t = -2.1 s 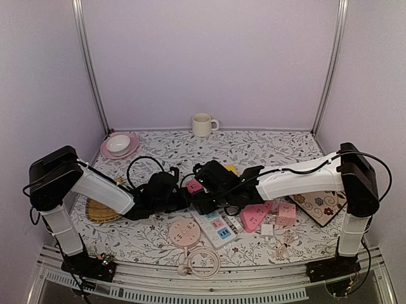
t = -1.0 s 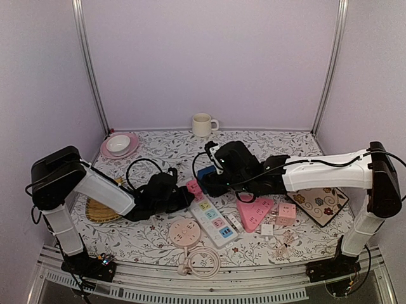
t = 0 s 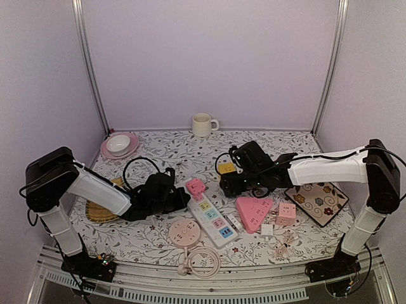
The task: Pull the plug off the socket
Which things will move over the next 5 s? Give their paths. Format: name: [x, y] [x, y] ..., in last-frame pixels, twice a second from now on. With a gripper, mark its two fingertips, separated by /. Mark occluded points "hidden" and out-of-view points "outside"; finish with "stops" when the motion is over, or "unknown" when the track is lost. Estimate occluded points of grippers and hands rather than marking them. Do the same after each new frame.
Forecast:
flat pink plug: [195, 186] [195, 187] [195, 187] [195, 186] [193, 186] [192, 186] [191, 185] [191, 186] [189, 181] [193, 175] [200, 181]
robot's left gripper: [189, 198]/[189, 198] [187, 198]/[187, 198] [186, 198]/[186, 198] [186, 198]/[186, 198] [186, 198]/[186, 198] [186, 198]/[186, 198] [186, 198]/[186, 198] [186, 198]/[186, 198] [183, 202]/[183, 202] [182, 203]/[182, 203] [186, 198]/[186, 198]
robot's right gripper: [220, 185]/[242, 180] [195, 182]/[216, 176] [191, 179]/[209, 178] [189, 186]/[204, 185] [186, 180]/[196, 180] [185, 183]/[195, 183] [189, 186]/[193, 186] [190, 188]/[193, 189] [185, 179]/[188, 181] [200, 174]/[203, 175] [210, 178]/[219, 178]

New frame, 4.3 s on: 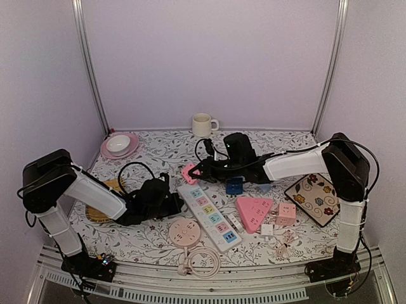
flat pink plug: [190, 173] [198, 179] [205, 185] [211, 189] stops
robot's left gripper: [183, 203]/[183, 203] [185, 200]/[185, 200] [184, 197]/[185, 196] [173, 185]/[178, 185] [147, 180]/[168, 179] [128, 175]/[149, 171] [117, 180]/[138, 174] [114, 174]/[135, 169] [104, 164]/[125, 160] [90, 162]/[111, 160] [91, 158]/[113, 158]
robot's right gripper: [190, 173]/[193, 175] [211, 178]/[217, 178] [206, 175]/[220, 175] [213, 167]/[236, 166] [251, 168]/[274, 168] [303, 153]/[324, 161] [322, 161]/[343, 171] [314, 153]/[336, 156] [310, 158]/[332, 158] stops

